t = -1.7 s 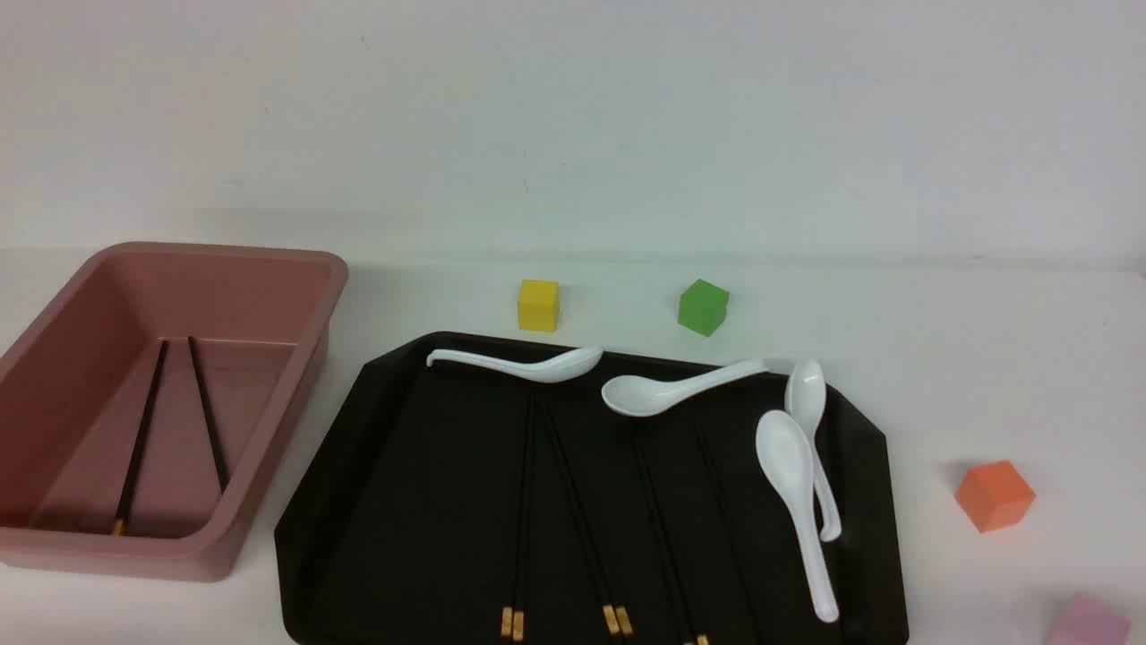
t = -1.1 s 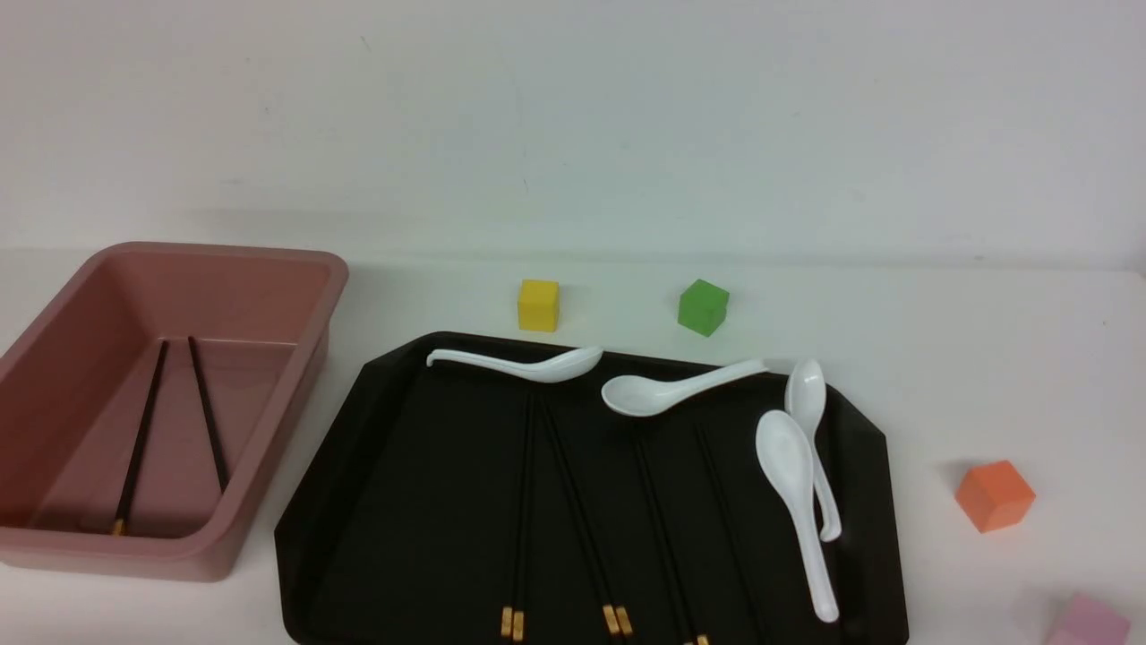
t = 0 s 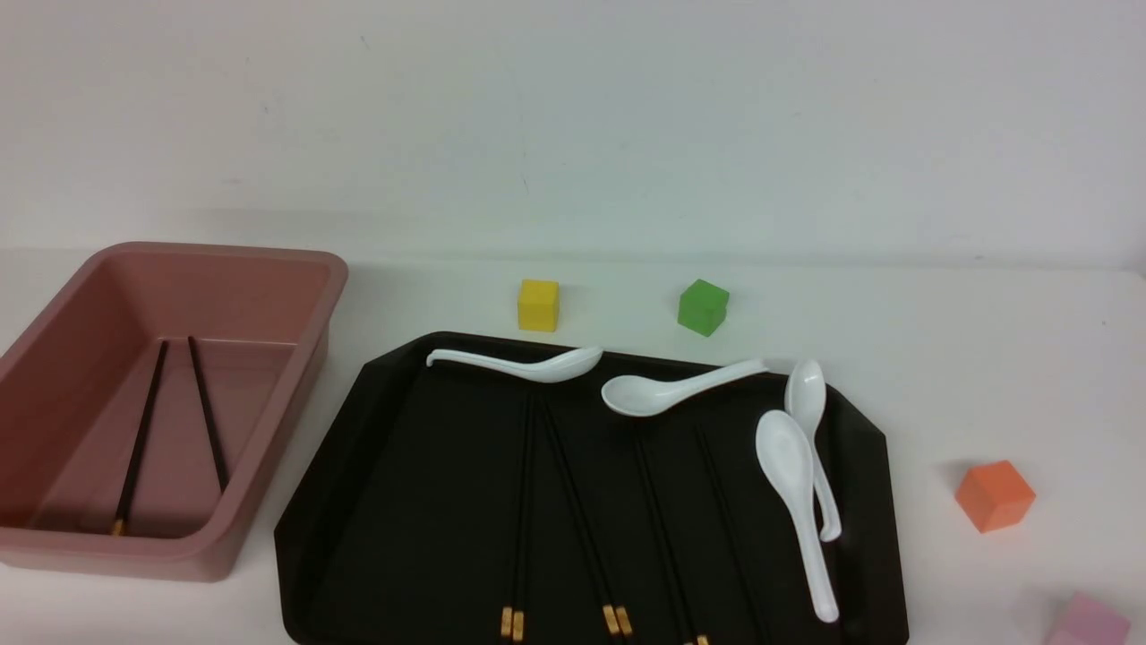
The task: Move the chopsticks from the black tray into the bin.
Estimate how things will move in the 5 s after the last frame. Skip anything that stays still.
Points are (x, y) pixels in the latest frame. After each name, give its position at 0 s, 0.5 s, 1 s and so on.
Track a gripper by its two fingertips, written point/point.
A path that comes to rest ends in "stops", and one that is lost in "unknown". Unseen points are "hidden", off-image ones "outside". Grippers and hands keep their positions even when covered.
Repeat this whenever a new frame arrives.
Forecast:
black chopstick with gold band: (519, 518) (519, 518) (519, 518) (519, 518) (519, 518) (519, 518) (519, 518) (517, 519) (479, 464) (255, 365) (106, 363)
black chopstick with gold band: (526, 520) (526, 520) (526, 520) (526, 520) (526, 520) (526, 520) (526, 520) (524, 520) (487, 465) (266, 366) (116, 363)
robot's left gripper: outside outside outside outside outside (429, 578)/(478, 576) (492, 547)/(547, 546) (490, 543)/(537, 545) (508, 524)/(524, 523) (223, 321)/(242, 315) (92, 348)/(110, 342)

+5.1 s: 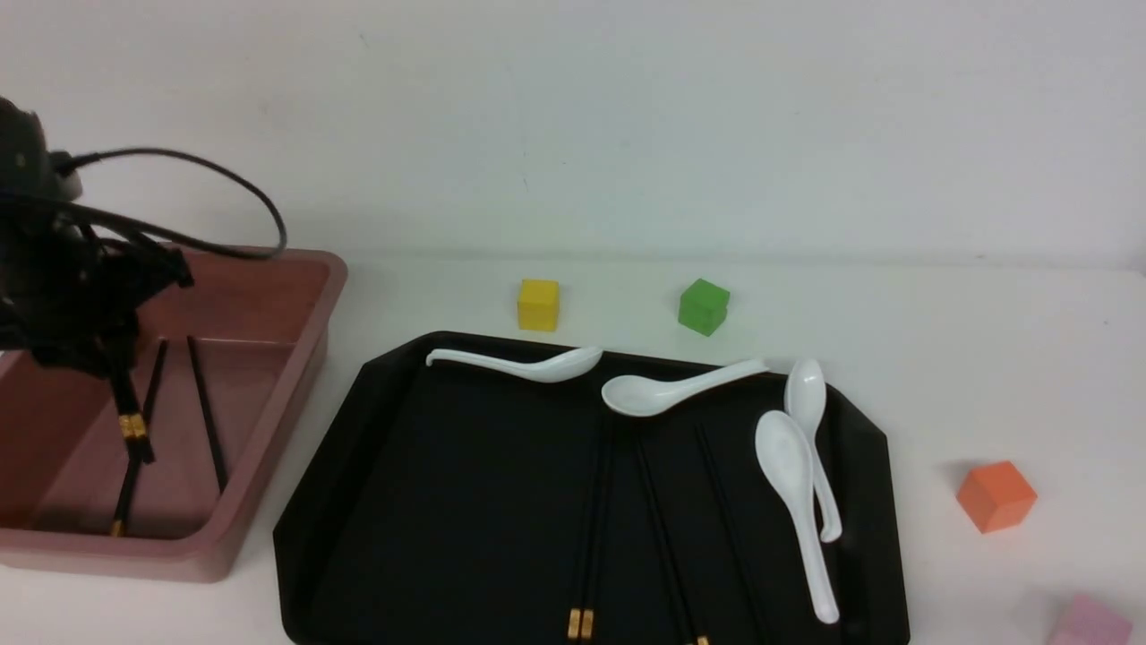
black chopstick with gold band: (113, 367) (134, 399) (156, 430) (165, 443) stops
black chopstick with gold band: (124, 367) (158, 400) (192, 433) (206, 446) stops
robot's left gripper: (108, 361)/(130, 353) (121, 363)/(129, 361) (183, 499)/(183, 499) (66, 515)/(66, 515) outside outside outside (27, 603)/(29, 602) outside stops

